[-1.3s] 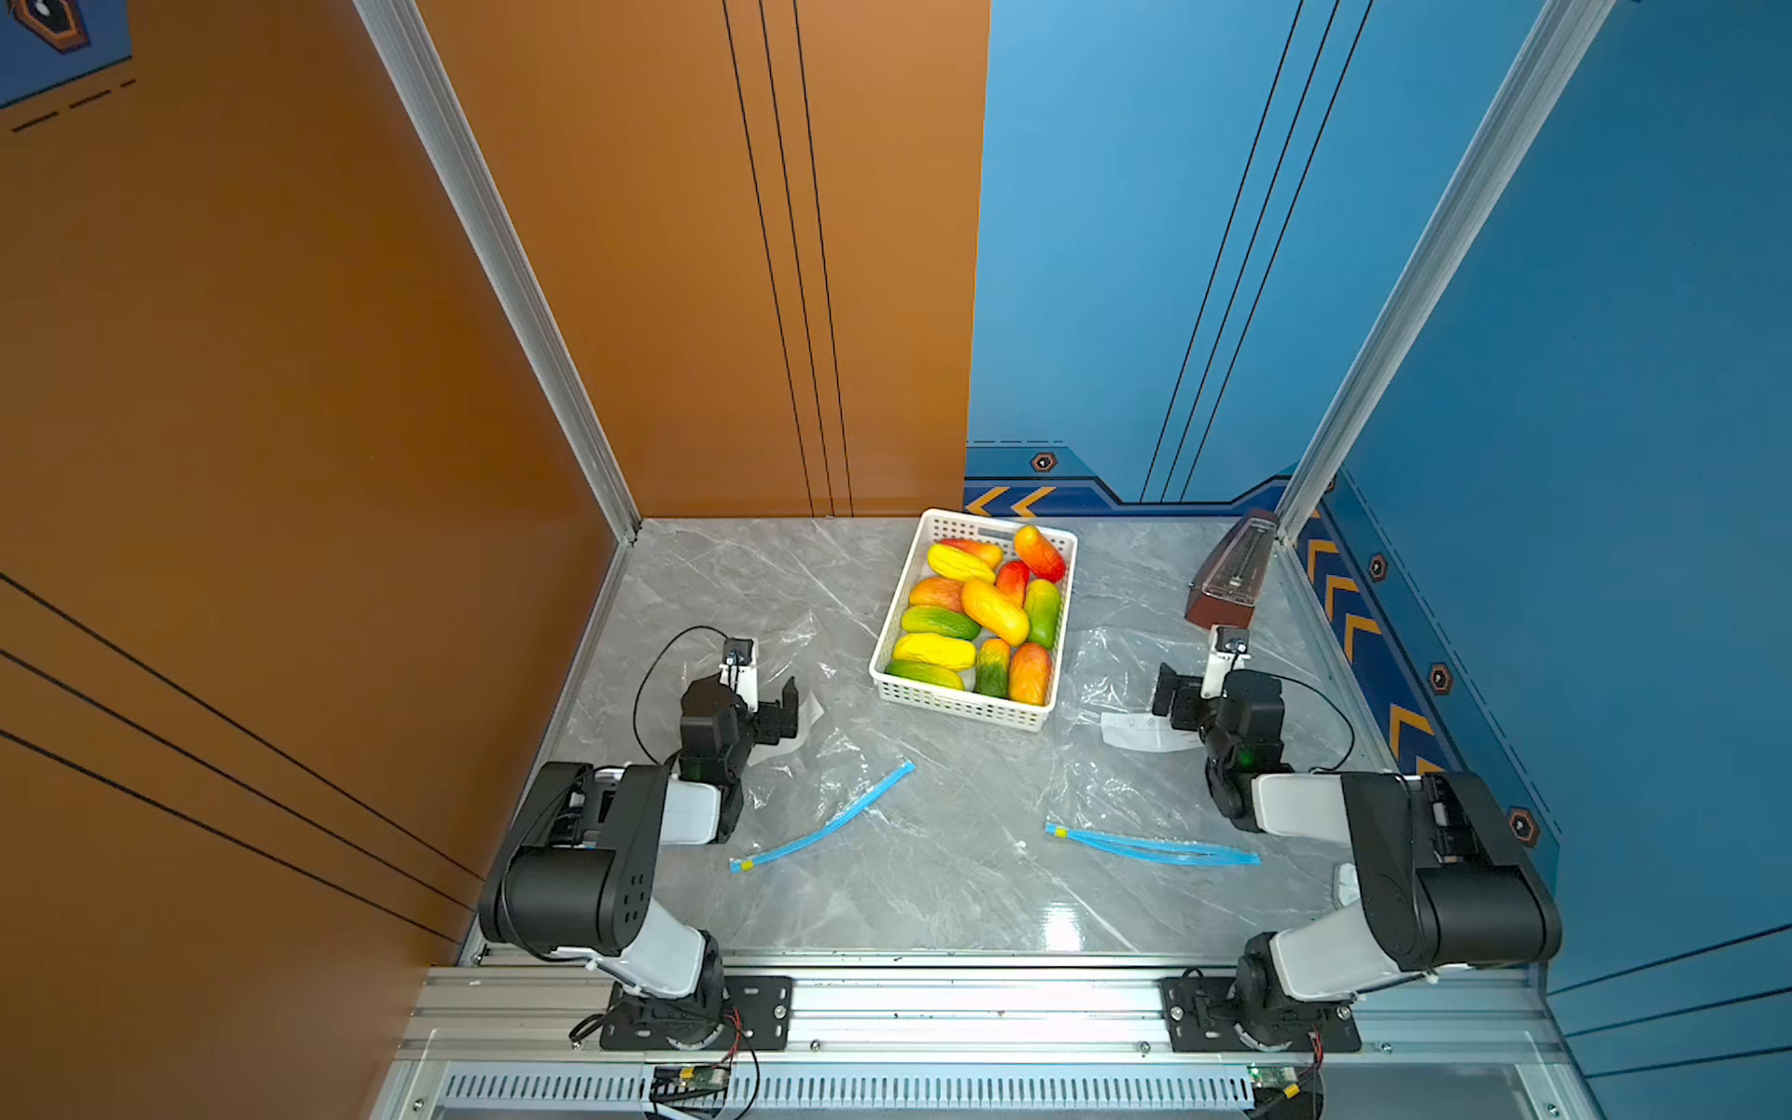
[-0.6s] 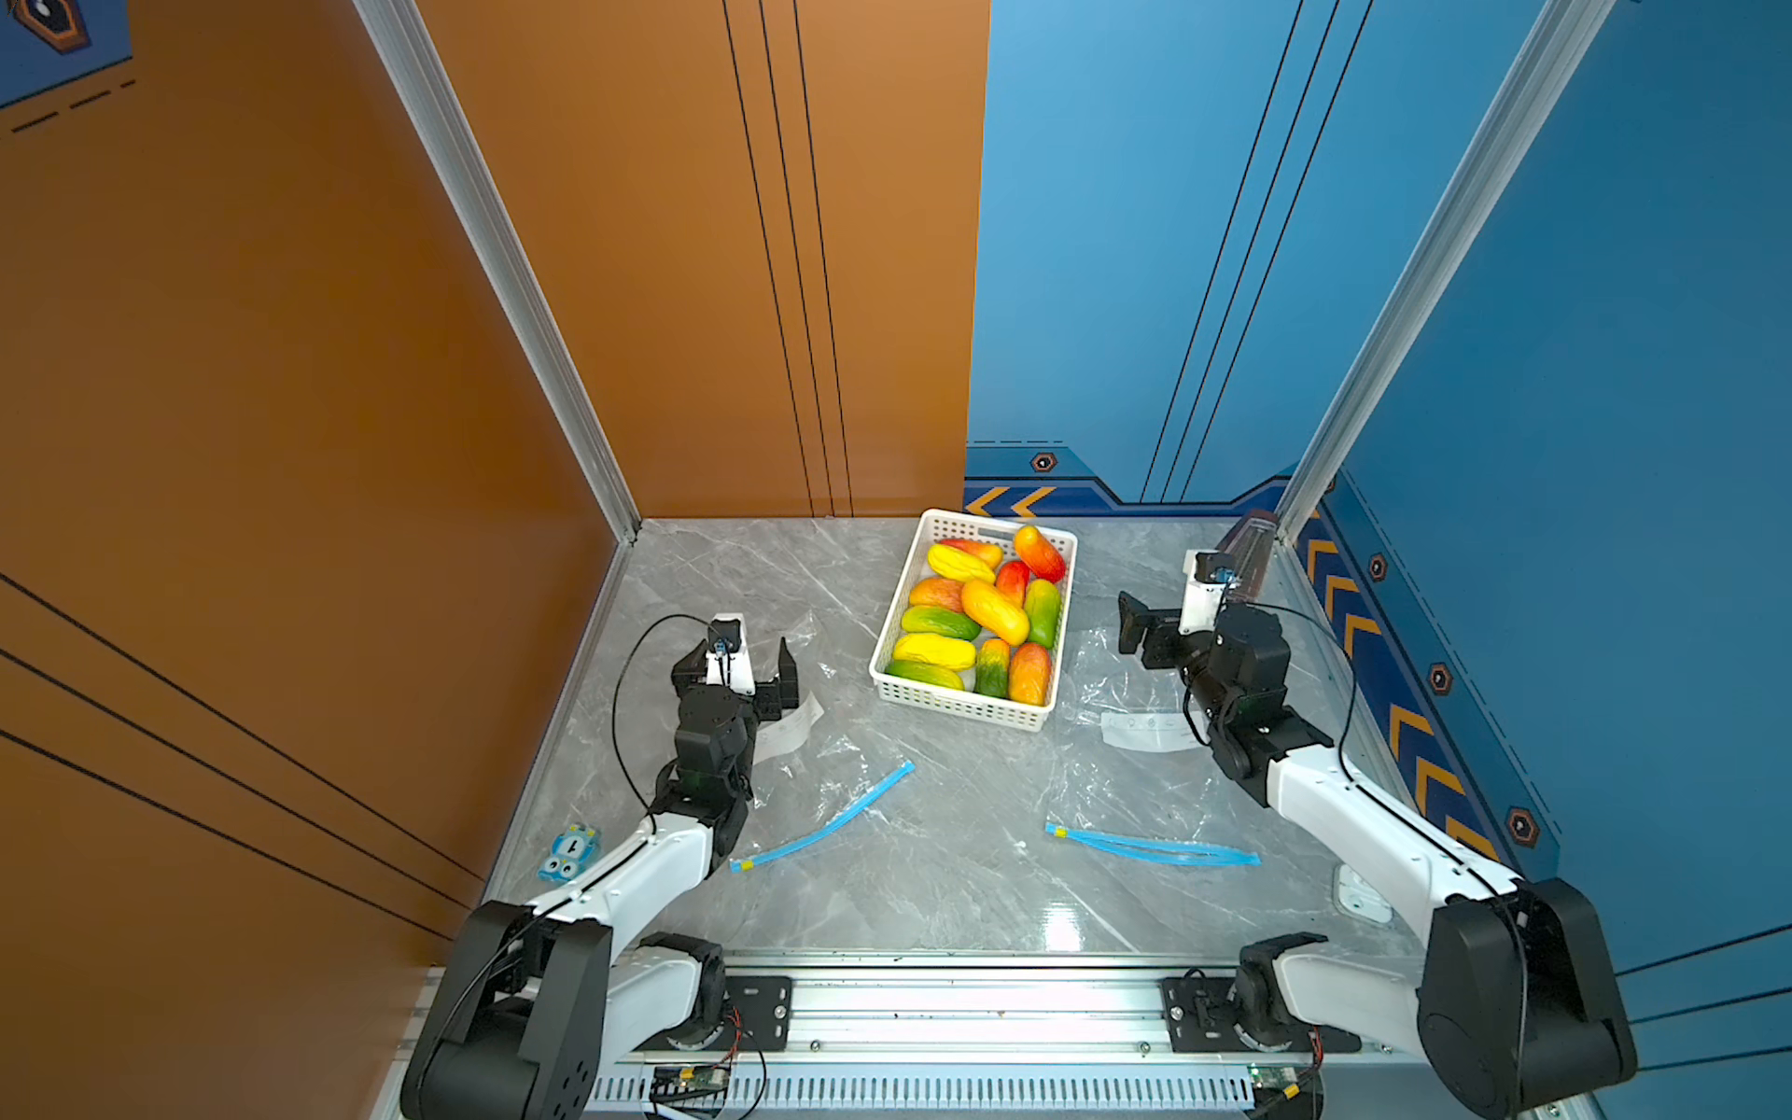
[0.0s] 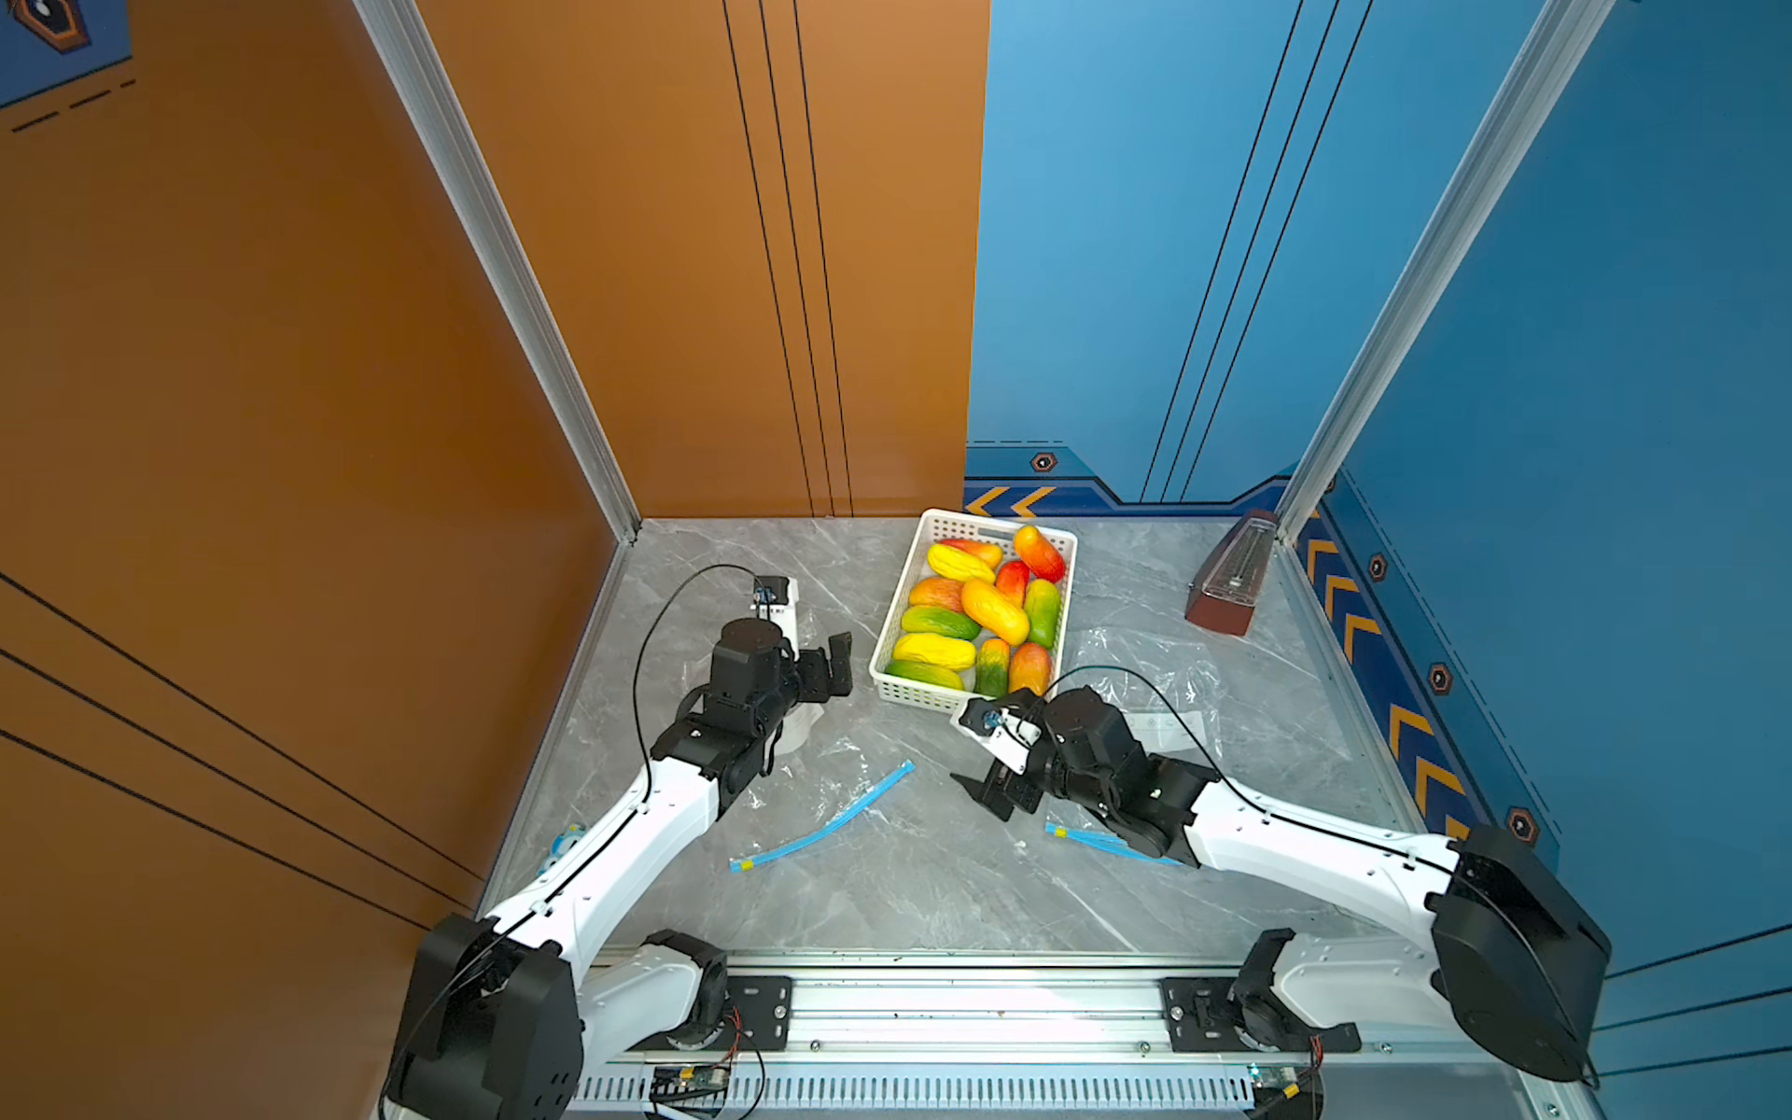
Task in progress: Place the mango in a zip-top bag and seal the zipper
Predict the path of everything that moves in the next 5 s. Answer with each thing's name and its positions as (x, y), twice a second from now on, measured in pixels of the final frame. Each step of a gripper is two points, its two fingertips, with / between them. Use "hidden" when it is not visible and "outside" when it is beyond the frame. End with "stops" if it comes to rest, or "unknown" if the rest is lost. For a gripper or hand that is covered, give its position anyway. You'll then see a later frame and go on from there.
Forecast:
clear zip-top bag with blue zipper: (795, 764) (793, 763) (791, 762) (789, 758) (785, 706) (807, 675) (812, 677) (819, 656) (820, 647) (821, 645) (823, 618)
yellow-orange mango: (994, 610) (994, 610) (994, 610) (994, 610) (994, 610) (994, 610) (994, 610) (994, 610) (995, 611) (1000, 616) (959, 533)
robot's left gripper: (778, 637)/(847, 638) (739, 680)/(806, 669) (751, 716)/(805, 691) (765, 699)/(815, 676) (746, 675)/(798, 651) (763, 682)/(820, 680) (806, 671)/(811, 672) (798, 661)/(799, 661) (806, 657)/(807, 657) (814, 658)/(815, 658) (835, 620)/(836, 620)
robot's right gripper: (955, 774)/(988, 707) (901, 806)/(905, 749) (867, 793)/(864, 741) (853, 782)/(849, 747) (843, 703)/(843, 701) (841, 651)/(841, 650) (847, 666)/(851, 658) (913, 598)/(950, 567) (966, 611)/(1010, 593) (984, 610)/(1011, 597) (928, 530)/(956, 522)

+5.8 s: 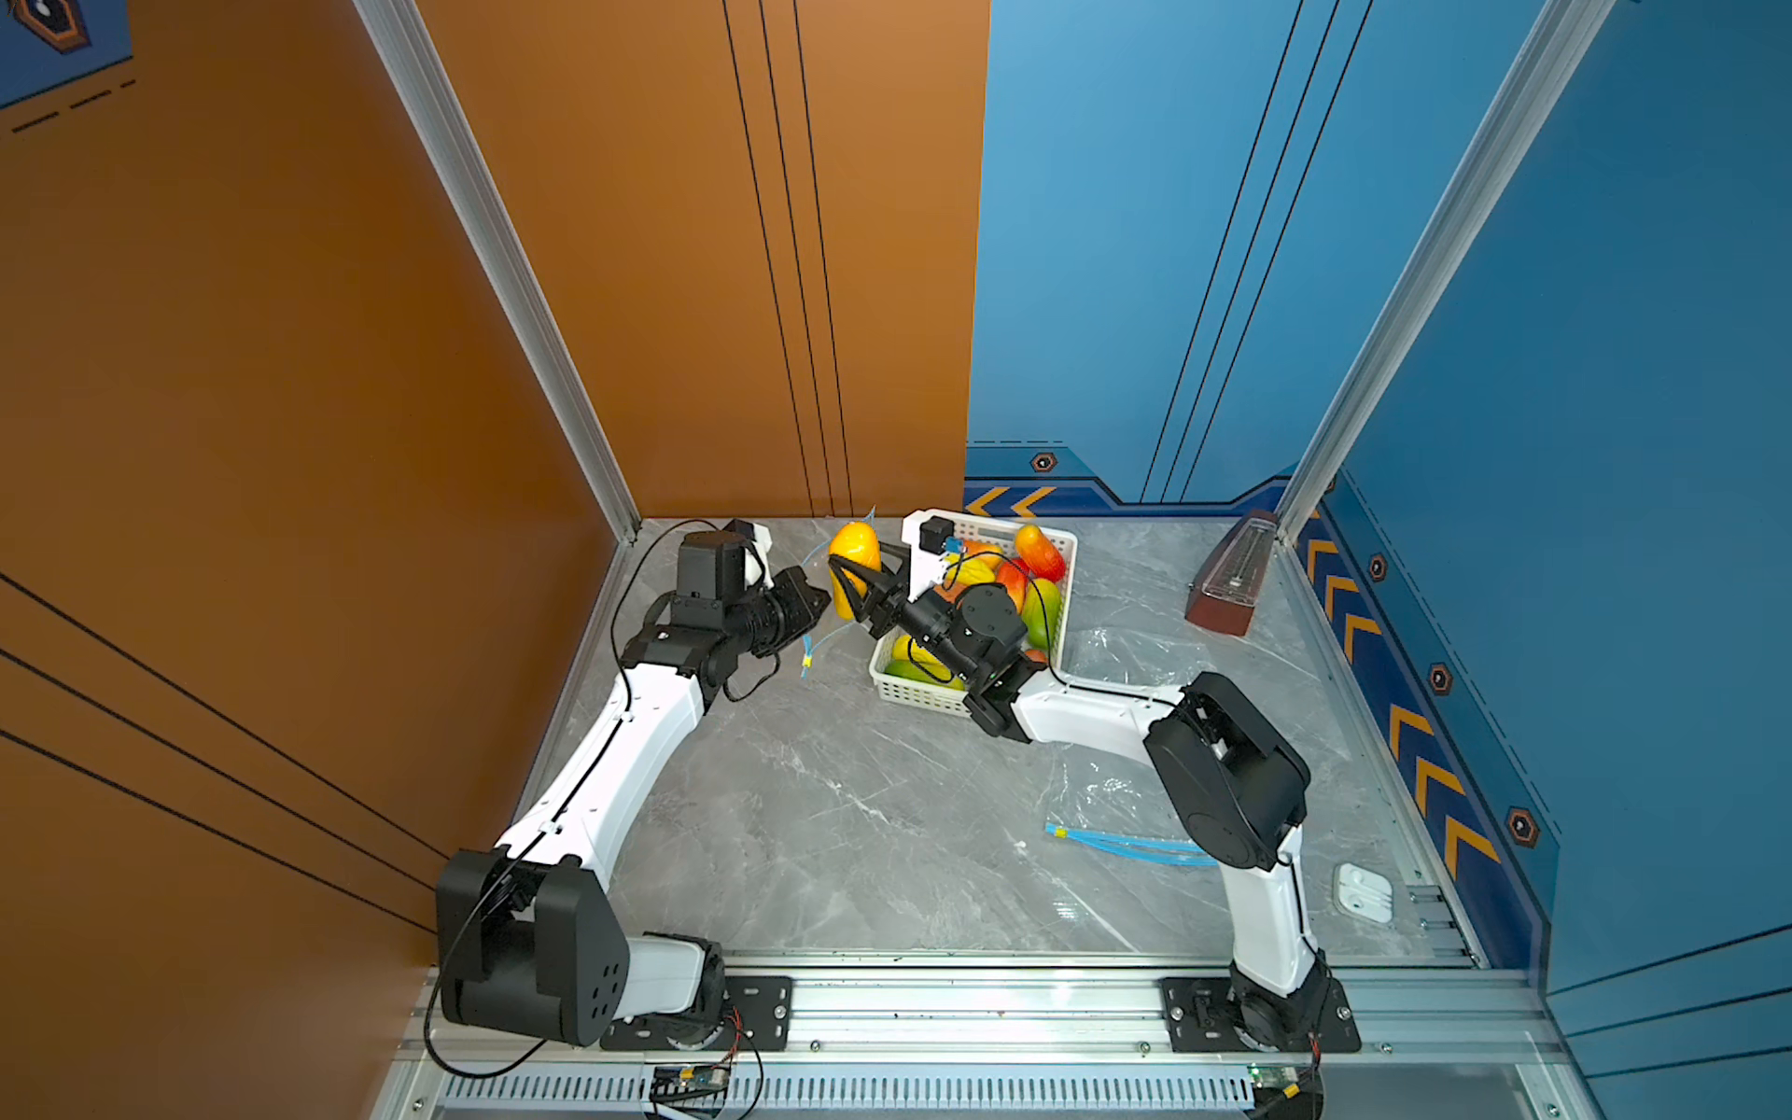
yellow-orange mango: (854, 566) (800, 636) (786, 656) (784, 659) (782, 660) (778, 658) stops
red and yellow mango: (1039, 554) (1039, 554) (1037, 552) (1033, 546) (1035, 542) (1038, 521) (956, 550) (855, 606) (801, 642) stops
robot's left gripper: (828, 597)/(829, 597) (806, 569)/(806, 568) (821, 602)/(822, 602) (835, 610)/(836, 609) (838, 611)/(839, 610) (840, 616)/(841, 616) (849, 612)/(850, 612) (838, 598)/(839, 598) (822, 581)/(823, 580) stops
robot's right gripper: (834, 557)/(860, 542) (841, 553)/(887, 523) (1010, 570)/(1068, 565) (1006, 537)/(1058, 527) (1020, 537)/(1041, 531) (1021, 518)/(1047, 513) (925, 527)/(944, 519) (863, 564)/(892, 546) (951, 532)/(1010, 525) (974, 598)/(1024, 604) (998, 594)/(1039, 600)

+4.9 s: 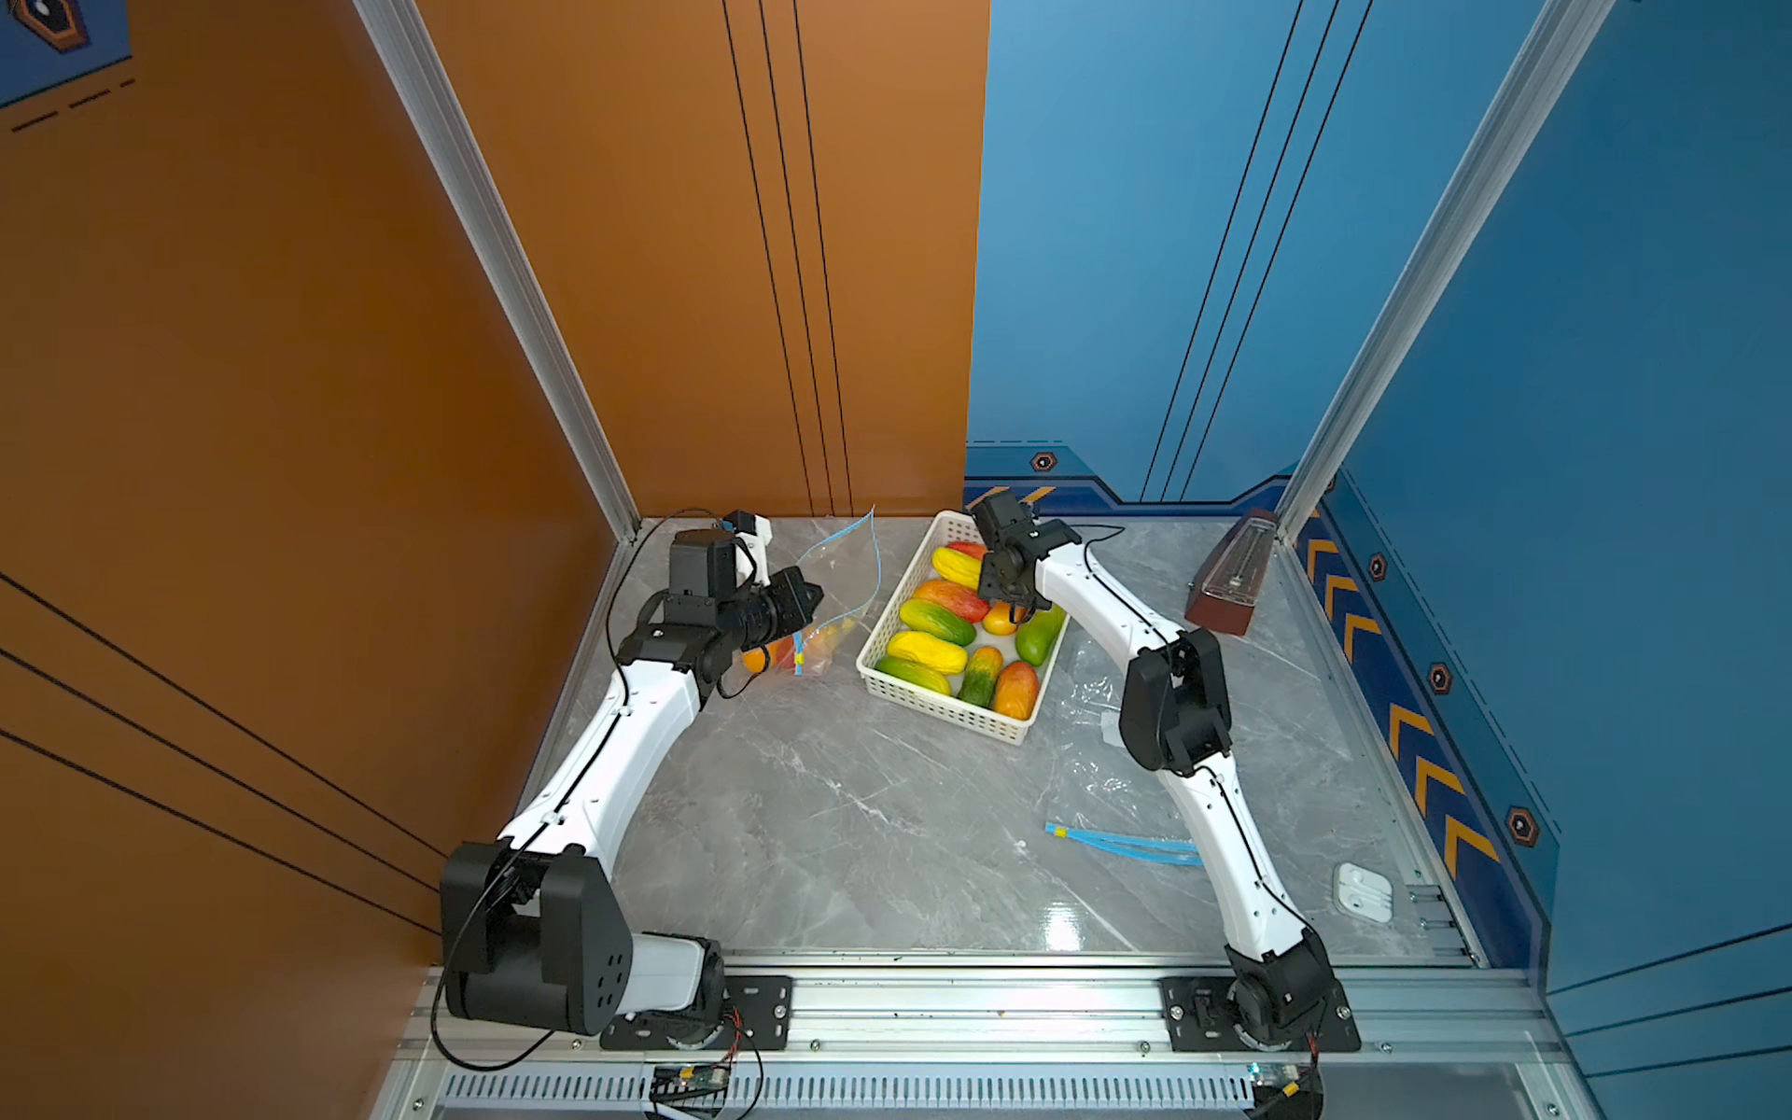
red mango with yellow tip: (1011, 605) (999, 576) (962, 488) (850, 534) (828, 602) (814, 612) stops
yellow mango: (927, 652) (927, 652) (927, 652) (927, 652) (927, 652) (927, 652) (927, 652) (925, 648) (924, 641) (899, 534) (845, 524)
robot's left gripper: (819, 592)/(820, 592) (814, 592)/(815, 591) (825, 592)/(826, 592) (828, 593)/(829, 592) (814, 571)/(815, 571) (798, 559)/(799, 559) (802, 576)/(803, 575) stops
robot's right gripper: (994, 587)/(1034, 594) (1003, 601)/(1031, 605) (969, 477)/(1000, 482) (830, 529)/(853, 524) (810, 548)/(844, 532) (942, 500)/(999, 499) (962, 635)/(1015, 621) (929, 663)/(962, 641) (926, 664)/(950, 648) (918, 550)/(949, 541) (781, 553)/(810, 545)

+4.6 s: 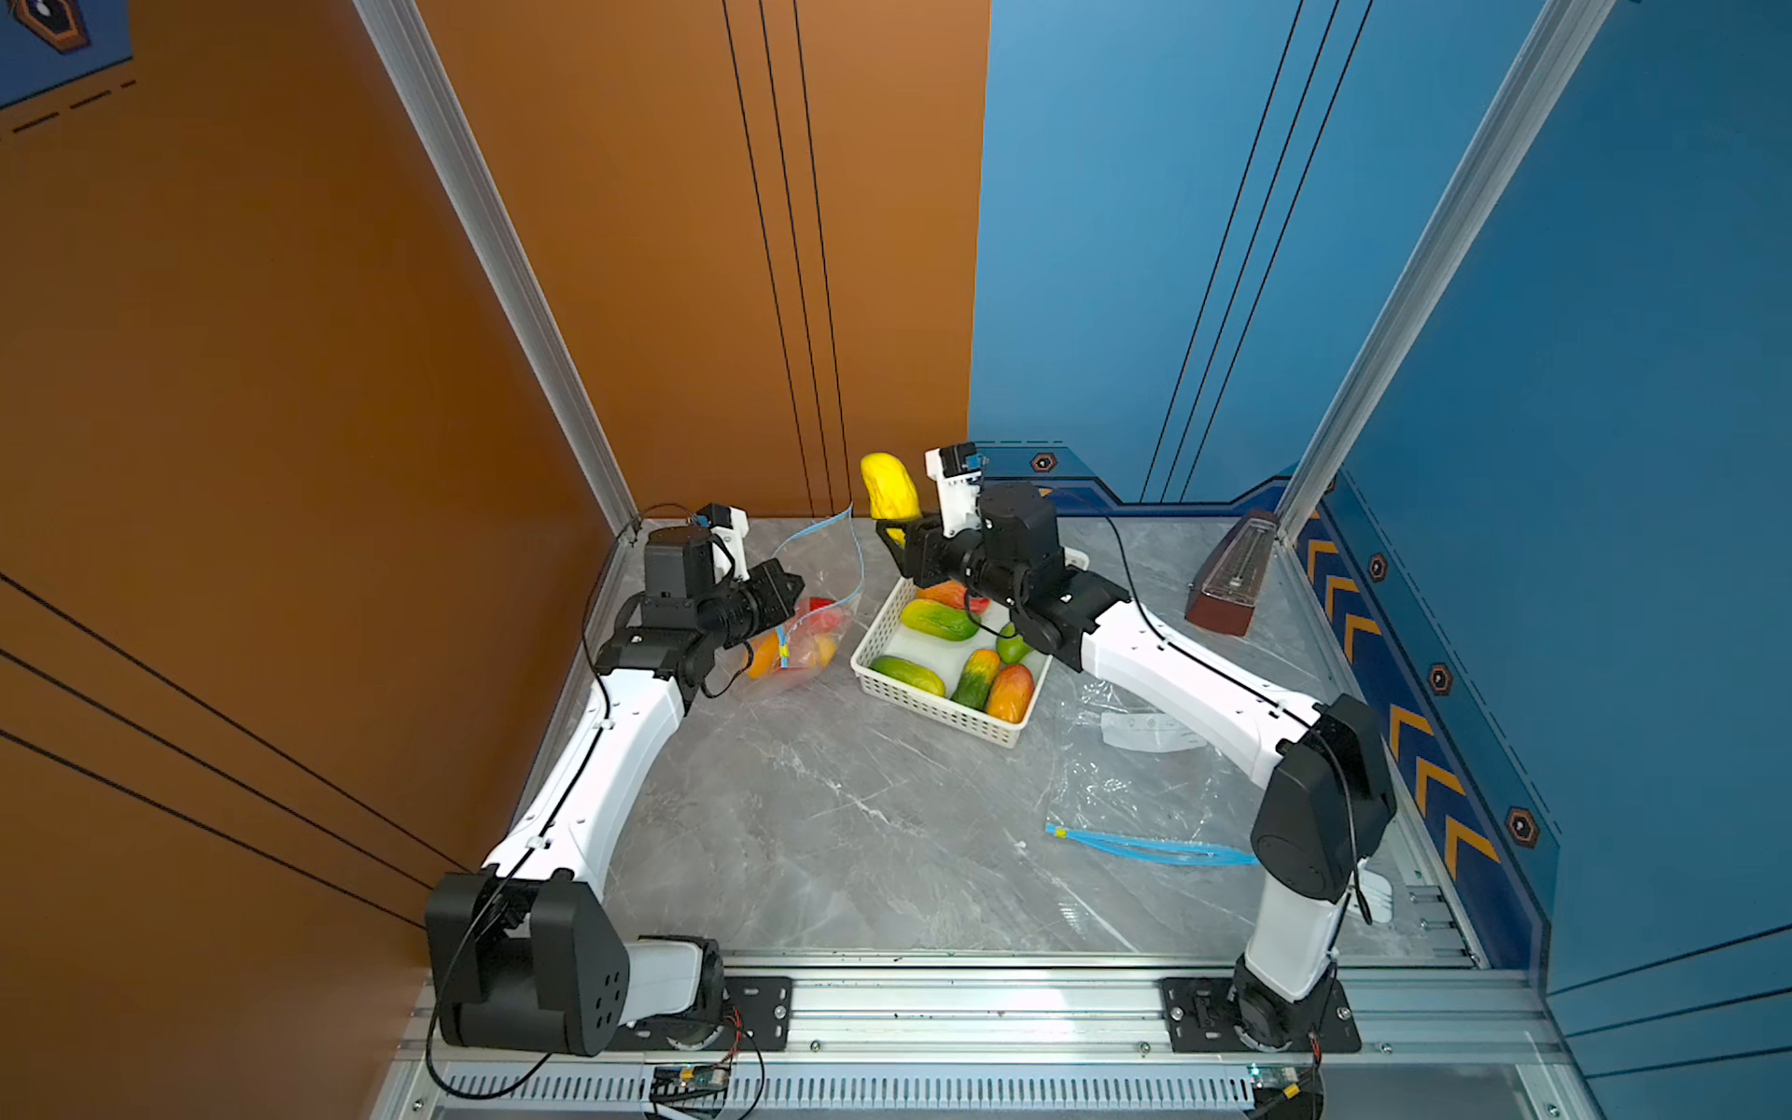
yellow mango: (890, 496) (828, 534) (805, 579) (826, 628) (831, 645) stops
green-yellow mango: (938, 619) hidden hidden (938, 619) (938, 619) (938, 619) (948, 612) (889, 496) (847, 606) (843, 628) (846, 623)
yellow mango: hidden hidden (969, 563) (969, 563) (969, 563) hidden hidden hidden (980, 566) (976, 588) (972, 609)
robot's left gripper: (801, 582)/(801, 581) (793, 582)/(793, 581) (786, 569)/(787, 568) (786, 559)/(787, 559) (800, 574)/(801, 573) (802, 576)/(803, 576) (802, 577)/(803, 577) (802, 578)/(803, 577) (802, 578)/(803, 577) (801, 577)/(802, 577) (798, 546)/(798, 546)
robot's right gripper: (878, 527)/(909, 520) (784, 552)/(813, 544) (790, 537)/(828, 528) (967, 510)/(1016, 509) (941, 636)/(982, 619) (920, 627)/(958, 606) (933, 629)/(960, 615) (880, 489)/(910, 484) (796, 547)/(839, 534) (925, 502)/(976, 498) (950, 596)/(998, 589)

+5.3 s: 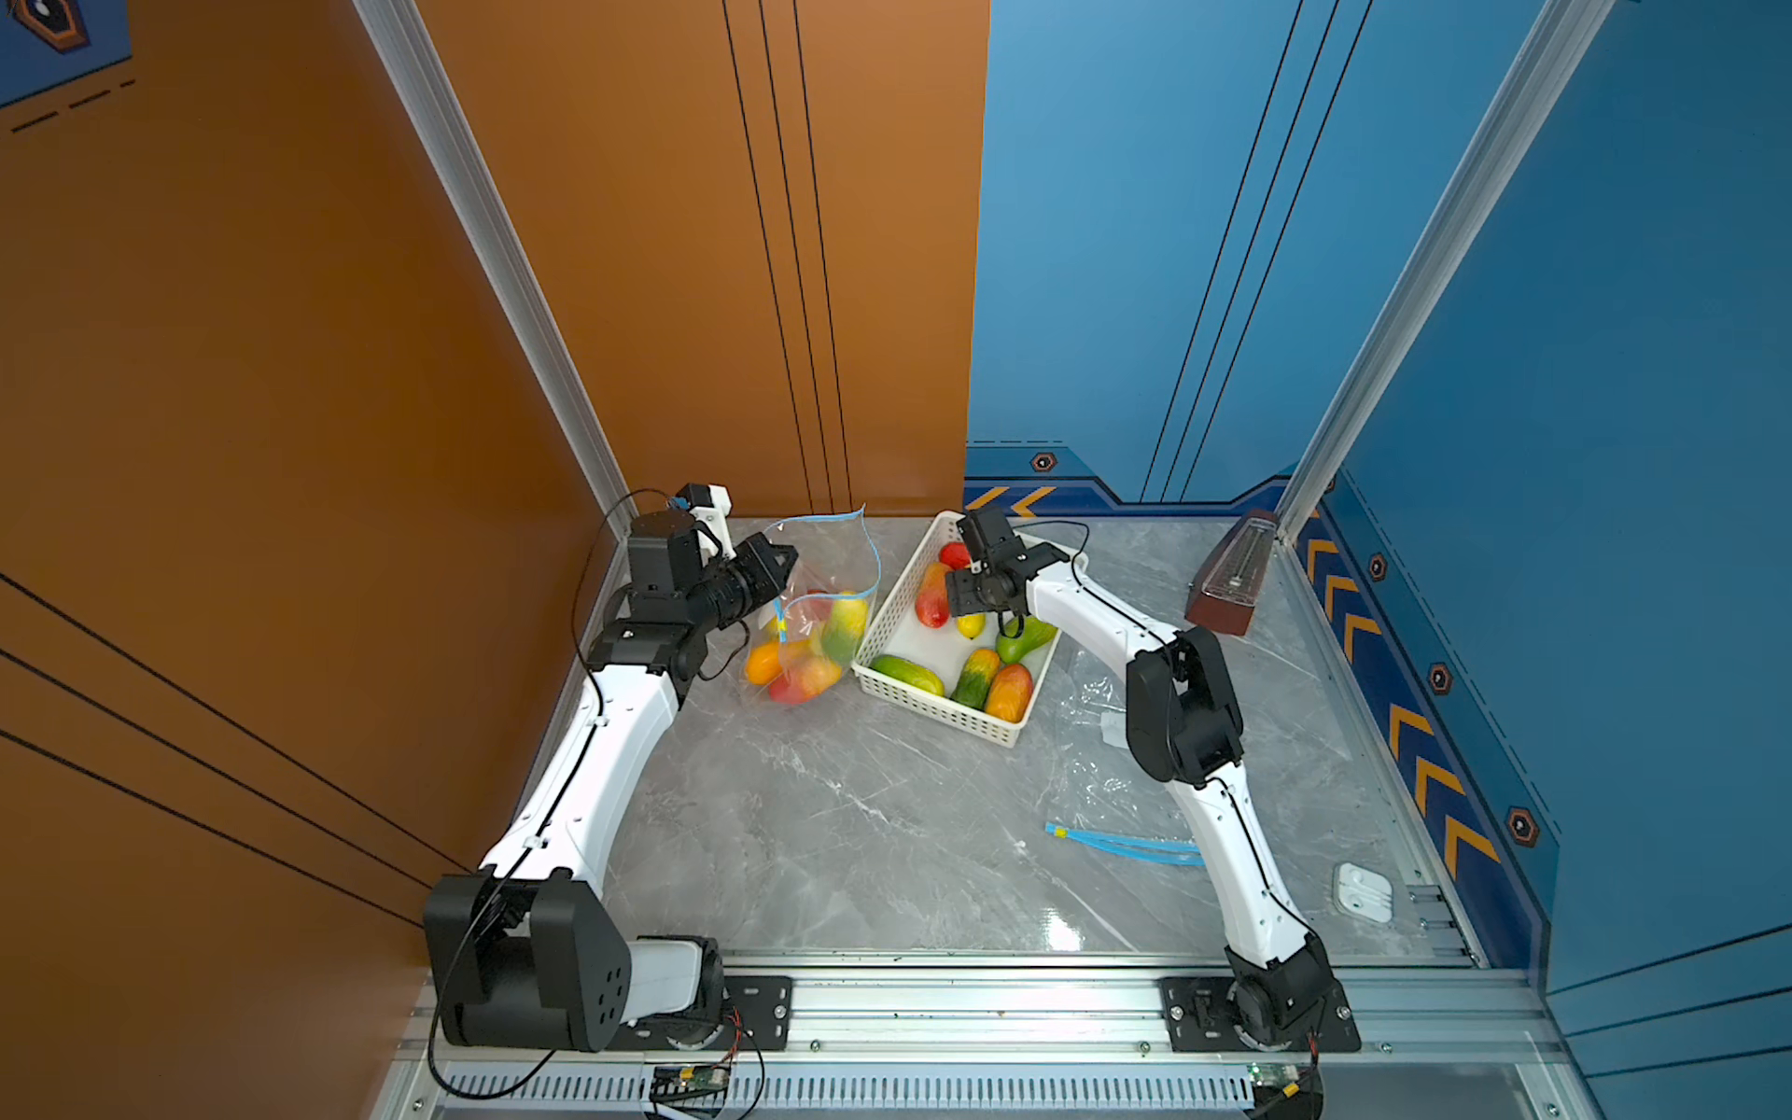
clear zip-top bag with blue zipper: (812, 608) (812, 608) (812, 610) (809, 613) (809, 617) (822, 626) (837, 627) (848, 622) stops
yellow-orange mango: (767, 661) (770, 664) (767, 661) (767, 661) (763, 659) (778, 667) (795, 648) (806, 613) stops
red mango with yellow tip: (809, 616) (809, 616) (809, 616) (809, 616) (811, 612) (832, 618) (843, 616) (843, 608) stops
yellow mango: (972, 613) (977, 610) (958, 512) (829, 524) (802, 614) (791, 651) (799, 653) (812, 650) (809, 634) stops
robot's left gripper: (795, 552)/(796, 551) (795, 552)/(796, 552) (799, 559)/(799, 558) (802, 561)/(803, 560) (802, 561)/(803, 560) (847, 576)/(848, 576) (858, 587)/(872, 590) (805, 625)/(860, 680) (860, 638)/(880, 666) (872, 633)/(877, 639) (849, 618)/(850, 619)
robot's right gripper: (956, 596)/(1001, 589) (958, 607)/(990, 602) (945, 530)/(969, 531) (814, 528)/(835, 523) (811, 534)/(860, 520) (920, 532)/(960, 491) (895, 582)/(905, 567) (925, 539)/(930, 537) (928, 532)/(934, 531) (927, 536)/(934, 535) (967, 559)/(1001, 536)

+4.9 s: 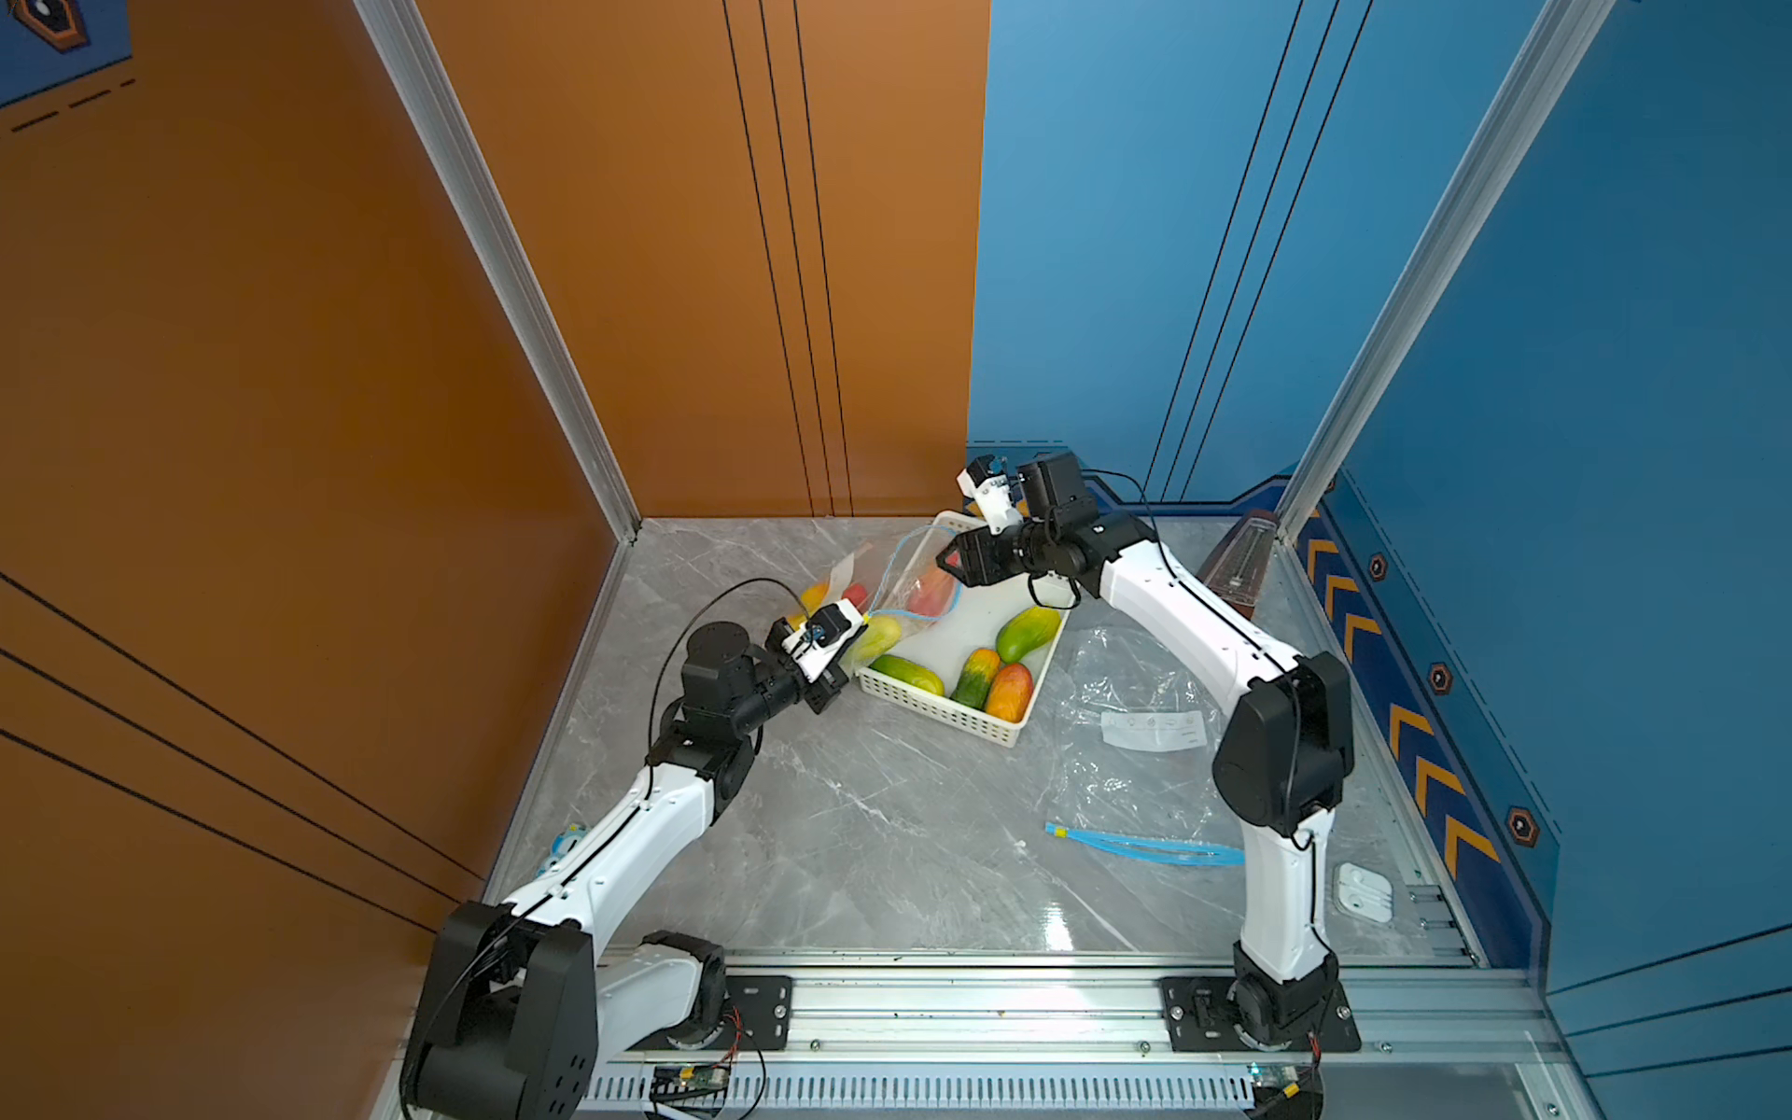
clear zip-top bag with blue zipper: (854, 613) (854, 615) (854, 616) (854, 616) (854, 616) (854, 616) (854, 617) (851, 623) (840, 627) (825, 620) (810, 614)
yellow-orange mango: (815, 602) (811, 609) (809, 613) (809, 613) (809, 613) (809, 613) (808, 615) (806, 624) (803, 640) (795, 658) (787, 676)
red and yellow mango: (832, 661) (833, 670) (834, 675) (834, 675) (834, 675) (834, 675) (833, 677) (827, 685) (814, 691) (798, 688) (782, 686)
red mango with yellow tip: (851, 599) (846, 604) (843, 608) (843, 608) (843, 608) (843, 608) (842, 611) (836, 618) (827, 620) stops
yellow mango: (854, 650) (850, 655) (848, 658) (848, 658) (848, 658) (848, 658) (848, 660) (845, 665) (836, 666) (827, 666) (818, 666)
green-yellow mango: (874, 641) (870, 643) (868, 644) (868, 644) (868, 644) (868, 644) (866, 647) (859, 650) (847, 646) (829, 644) (810, 641)
yellow mango: (818, 627) hidden hidden hidden hidden hidden hidden hidden hidden hidden (762, 661)
robot's left gripper: (864, 626)/(865, 627) (848, 624)/(849, 625) (860, 645)/(860, 646) (860, 647)/(861, 648) (861, 648)/(861, 649) (861, 648)/(862, 649) (858, 648)/(859, 650) (854, 648)/(855, 649) (826, 633)/(826, 634) (791, 620)/(792, 621) (737, 597)/(738, 598)
robot's right gripper: (939, 560)/(970, 550) (926, 638)/(934, 572) (875, 668)/(868, 626) (863, 652)/(856, 616) (854, 642)/(849, 620) (856, 642)/(853, 631) (861, 642)/(859, 635) (887, 608)/(885, 601) (918, 567)/(918, 560) (943, 546)/(943, 540) (930, 562)/(943, 502)

